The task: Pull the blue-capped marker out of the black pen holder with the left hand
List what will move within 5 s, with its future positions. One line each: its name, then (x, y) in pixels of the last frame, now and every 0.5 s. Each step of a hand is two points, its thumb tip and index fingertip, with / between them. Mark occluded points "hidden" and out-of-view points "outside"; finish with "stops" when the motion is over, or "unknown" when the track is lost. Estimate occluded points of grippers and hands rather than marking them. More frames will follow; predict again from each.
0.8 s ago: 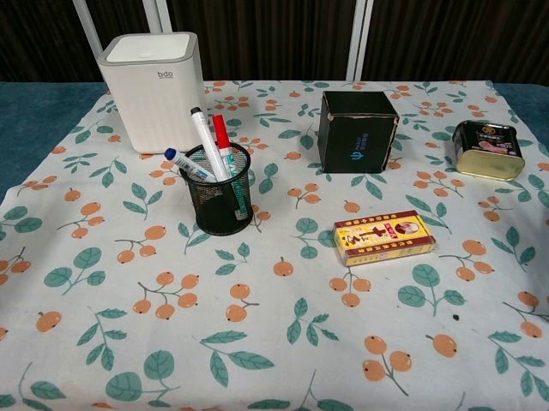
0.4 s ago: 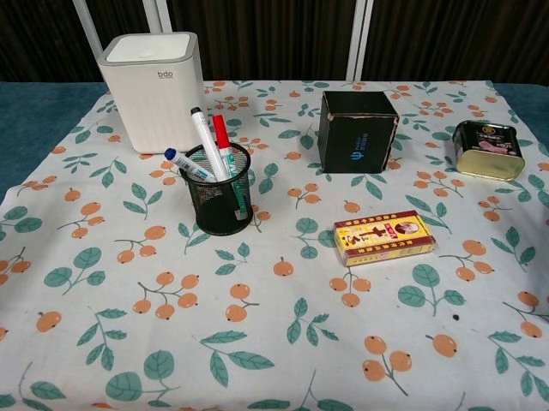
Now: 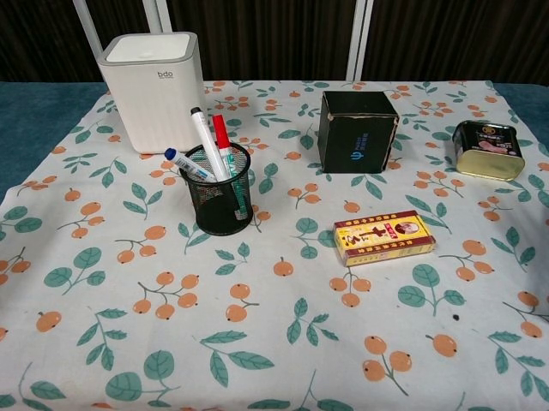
blue-capped marker: (203, 175) (203, 175) (203, 175) (203, 175) (203, 175) (203, 175) (203, 175) (204, 174) (192, 149) (135, 95) (92, 83)
white marker with black ends: (214, 158) (214, 158) (214, 158) (214, 158) (214, 158) (214, 158) (214, 158) (214, 158) (219, 165) (213, 168) (207, 170)
red-capped marker: (230, 167) (230, 167) (230, 167) (230, 167) (230, 167) (230, 167) (230, 167) (231, 167) (233, 167) (225, 168) (219, 170)
left robot hand: outside outside outside outside (160, 167)/(176, 129) (168, 170)/(178, 144) (173, 167)/(179, 147) (174, 164)/(179, 147) (162, 135)/(166, 117) (94, 81)/(94, 59) (46, 72)/(44, 49)

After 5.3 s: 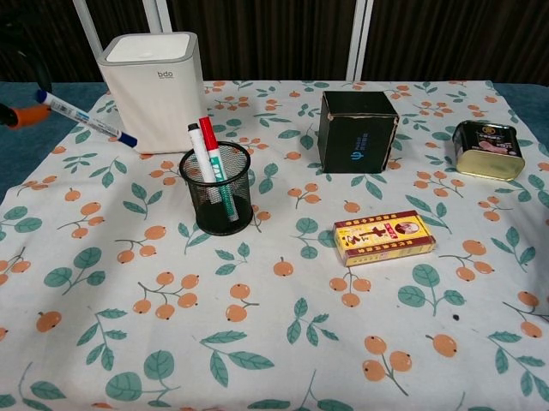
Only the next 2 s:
blue-capped marker: (87, 119) (136, 128) (162, 150) (174, 162) (183, 205)
left robot hand: (47, 110)/(47, 92) (105, 120)/(106, 102) (133, 140)/(135, 123) (151, 153)/(158, 132) (142, 155)/(164, 93)

